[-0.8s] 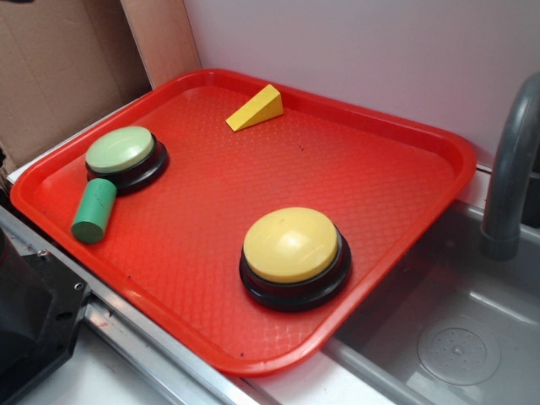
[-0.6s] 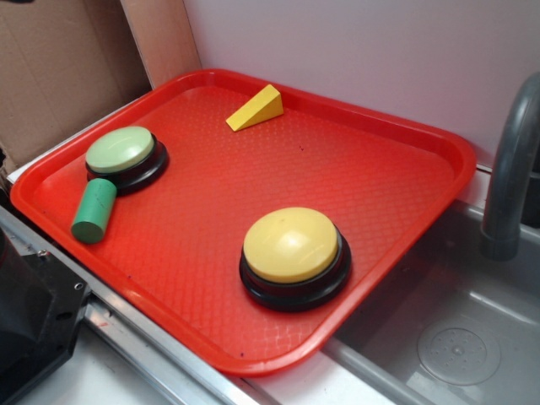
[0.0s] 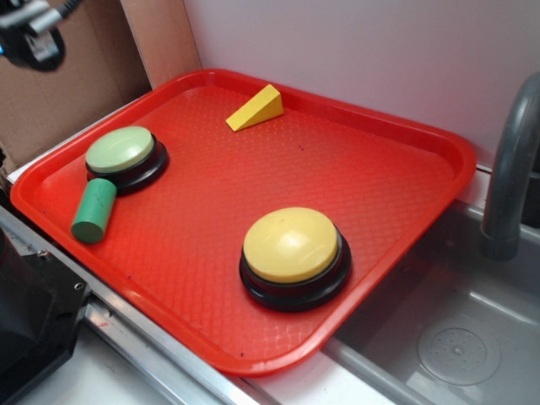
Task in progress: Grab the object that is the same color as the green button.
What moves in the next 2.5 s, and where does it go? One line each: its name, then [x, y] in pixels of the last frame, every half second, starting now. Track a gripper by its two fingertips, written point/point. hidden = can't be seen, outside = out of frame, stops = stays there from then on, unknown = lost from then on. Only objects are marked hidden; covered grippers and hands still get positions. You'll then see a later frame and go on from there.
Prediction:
green cylinder block: [94, 211] [94, 211] [94, 211] [92, 209] [86, 202] [92, 154]
robot's right gripper: [4, 50]/[49, 63] [45, 137]/[95, 152] [71, 174]/[124, 187] [84, 203]/[134, 211] [85, 202]/[125, 205] [114, 126]/[155, 131]

